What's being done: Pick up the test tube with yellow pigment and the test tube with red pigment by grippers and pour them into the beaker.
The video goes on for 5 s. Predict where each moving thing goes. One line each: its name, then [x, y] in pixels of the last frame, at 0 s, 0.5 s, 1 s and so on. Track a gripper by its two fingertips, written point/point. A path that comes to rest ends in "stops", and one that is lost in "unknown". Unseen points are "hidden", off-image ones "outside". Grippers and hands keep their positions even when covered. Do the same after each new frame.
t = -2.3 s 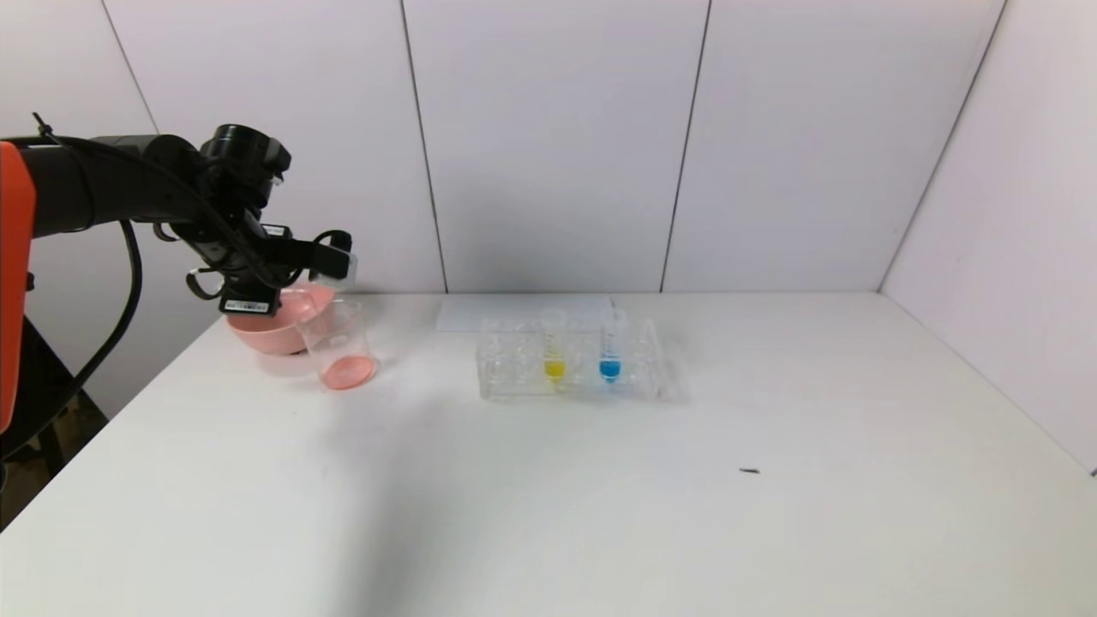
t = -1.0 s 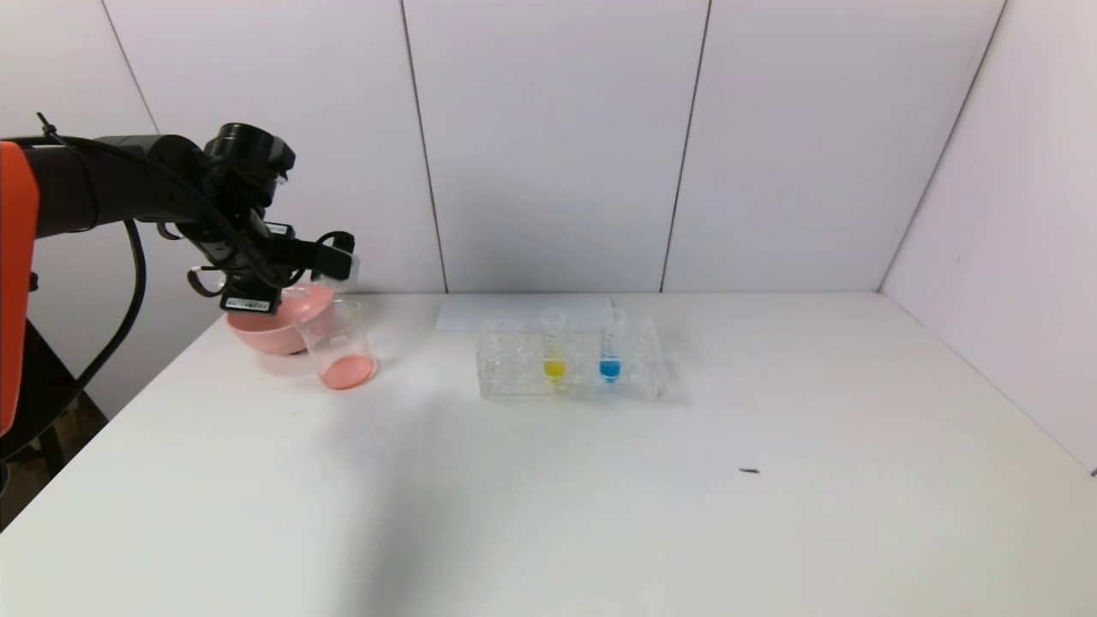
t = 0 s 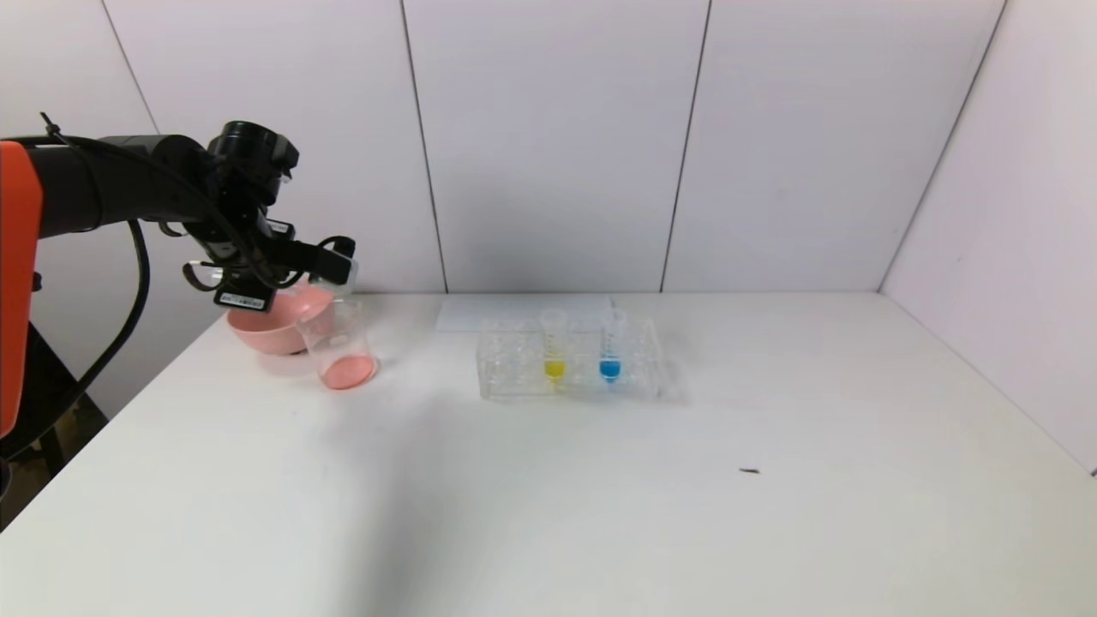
test tube with red pigment: [259, 278] [257, 274] [257, 274] [257, 273] [256, 271] [263, 269] [273, 265] [279, 258] [285, 248] [291, 232] [289, 214]
robot's left gripper: [275, 278]/[270, 293] [274, 276]/[269, 291] [275, 276]/[268, 291] [276, 274]/[270, 289] [279, 267]/[274, 283] [283, 261]/[282, 277] [284, 252]/[286, 268] [296, 244]/[300, 259] [300, 236]/[307, 249] [297, 221]/[307, 232] [290, 196]/[303, 203]

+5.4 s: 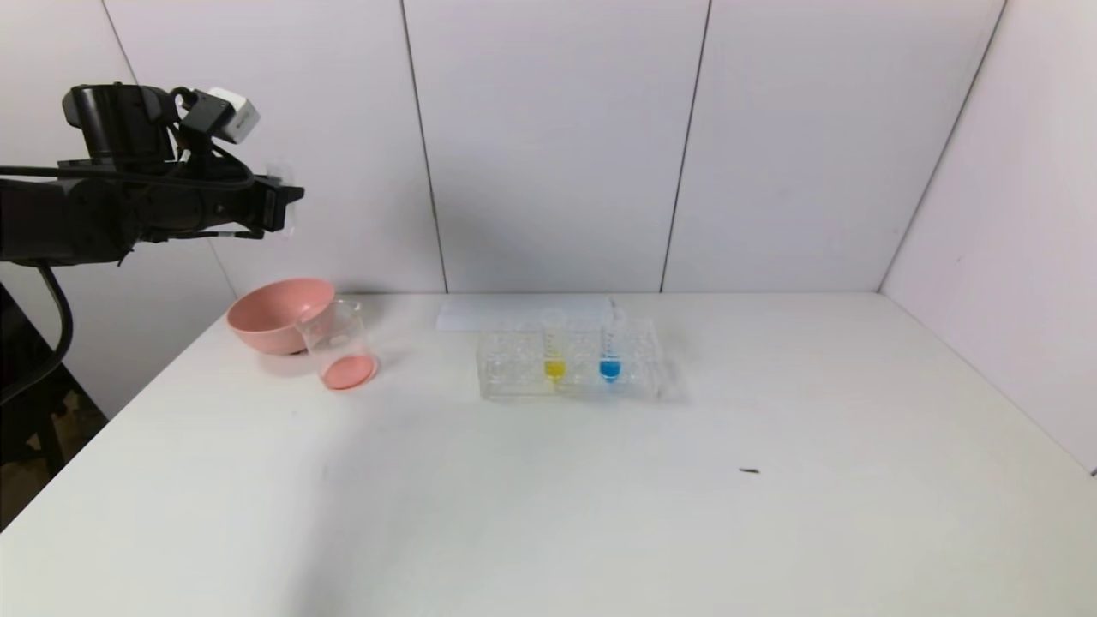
test tube with red pigment: [285, 199] [277, 212] [279, 231] [272, 247] [264, 262] [265, 272] [265, 282] [267, 293] [282, 314] stops
robot's left gripper: [281, 186]/[296, 192] [274, 200]/[289, 203] [274, 219]/[289, 220] [263, 236]/[277, 235] [256, 252]/[270, 251] [265, 270]/[279, 268] [265, 277]/[279, 276] [260, 280]/[279, 278] [241, 279]/[296, 274] [228, 266]/[290, 261] [213, 246]/[280, 242]

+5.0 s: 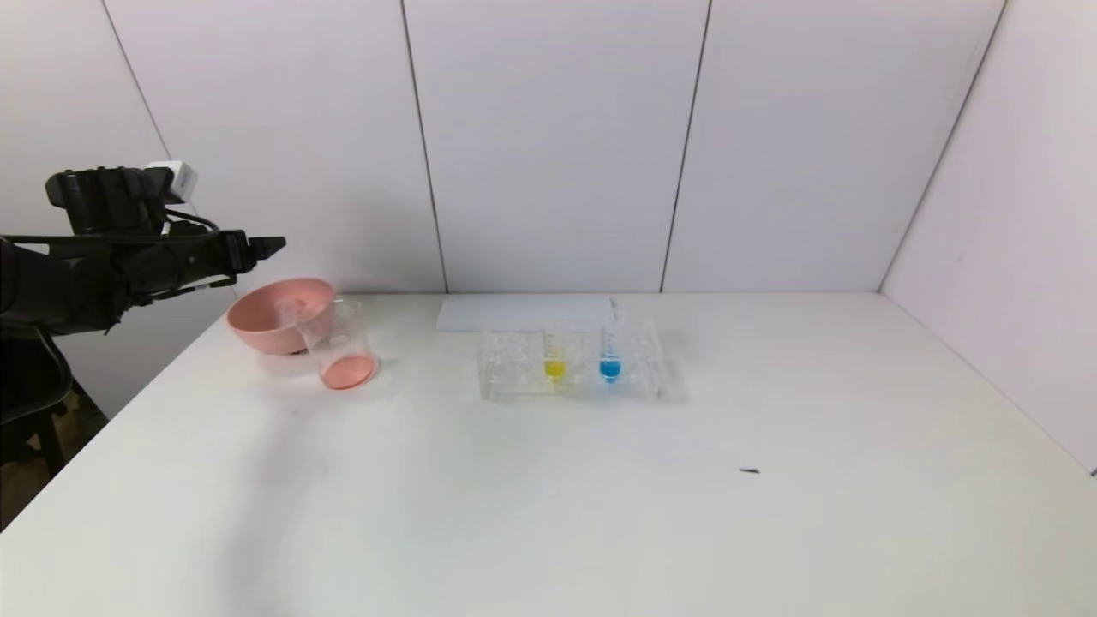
robot's left gripper: [213, 246]/[280, 242] [242, 229]/[313, 229] [258, 224]/[337, 229] [254, 254]/[337, 266] [258, 286]/[343, 304] [274, 298]/[357, 324] [329, 302]/[407, 330] [385, 311]/[457, 340] [444, 320]/[514, 348] [471, 324]/[538, 351] [492, 322]/[558, 349]

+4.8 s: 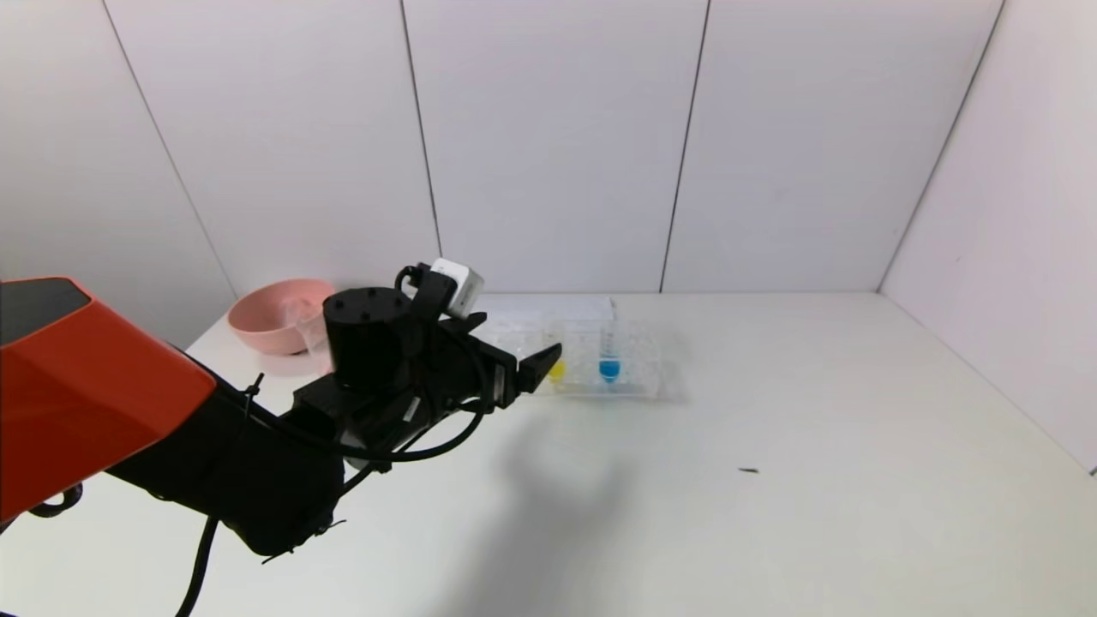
test tube with yellow pigment: [554, 348] [554, 348] [554, 348] [554, 348] [554, 348] [554, 348] [554, 348] [554, 347] [553, 345] [553, 327] [548, 297]
robot's left gripper: [487, 323]/[553, 349] [500, 322]/[565, 348] [509, 316]/[572, 338] [513, 314]/[574, 335] [515, 318]/[575, 338] [517, 319]/[577, 339] [524, 318]/[574, 335] [542, 326]/[556, 331] [543, 325]/[556, 330] [543, 308]/[558, 313] [543, 277]/[558, 282]

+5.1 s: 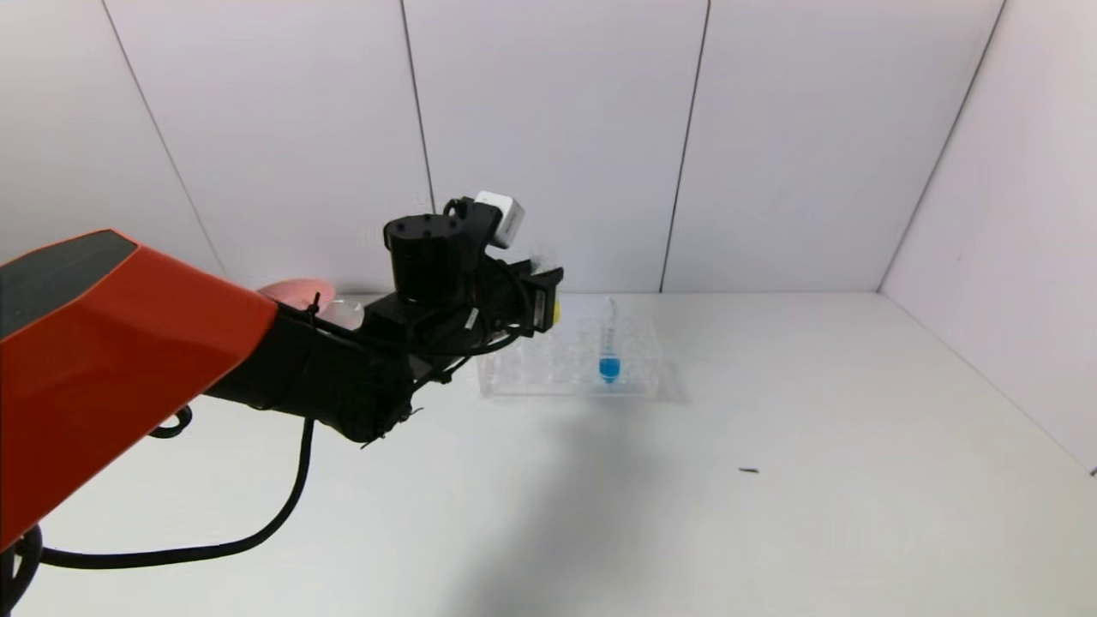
test tube with yellow pigment: [547, 288] [532, 253] [485, 219] [426, 197] [365, 177] [318, 187] [283, 195] [236, 212] [226, 233] [238, 253] [248, 266]
robot's left gripper: [541, 269]/[557, 273] [526, 231]/[543, 237] [481, 196]/[498, 200] [400, 165]/[418, 169] [351, 154]/[370, 157] [308, 166]/[327, 168] [267, 174]/[287, 176] [222, 192]/[242, 193] [211, 216]/[230, 216] [224, 237]/[242, 237] [233, 249]/[251, 249]

